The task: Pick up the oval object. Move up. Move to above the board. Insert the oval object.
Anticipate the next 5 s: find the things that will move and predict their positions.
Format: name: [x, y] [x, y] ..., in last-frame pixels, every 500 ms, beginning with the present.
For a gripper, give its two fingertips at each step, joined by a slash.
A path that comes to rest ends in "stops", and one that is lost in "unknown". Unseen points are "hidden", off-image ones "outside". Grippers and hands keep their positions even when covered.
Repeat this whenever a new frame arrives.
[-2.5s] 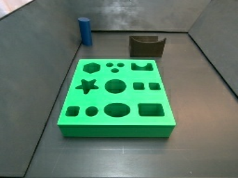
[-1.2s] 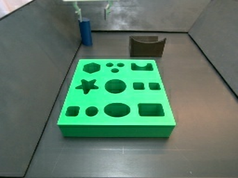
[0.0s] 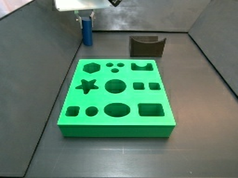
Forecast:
blue oval peg: [87, 31] [87, 31] [89, 30] [90, 18] [91, 6] hidden hidden hidden hidden hidden hidden
gripper: [91, 27]/[83, 28] [92, 27]/[83, 28] [93, 25]/[84, 26] [92, 15]/[82, 16] outside/[87, 0] outside outside outside outside outside outside

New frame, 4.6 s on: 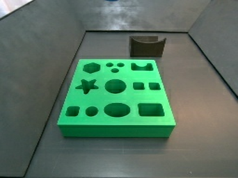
blue oval peg: hidden hidden [111, 4] [122, 34] [120, 46] [118, 58] [117, 69] [116, 75] [117, 83] [119, 93] [119, 99]
gripper: outside outside outside [138, 24]/[116, 18] [132, 44]/[116, 35] [125, 60]/[118, 48] [119, 71]/[119, 58] [116, 75]/[121, 63] [113, 87]/[119, 74] [119, 94]/[123, 82] [124, 100]/[127, 87]

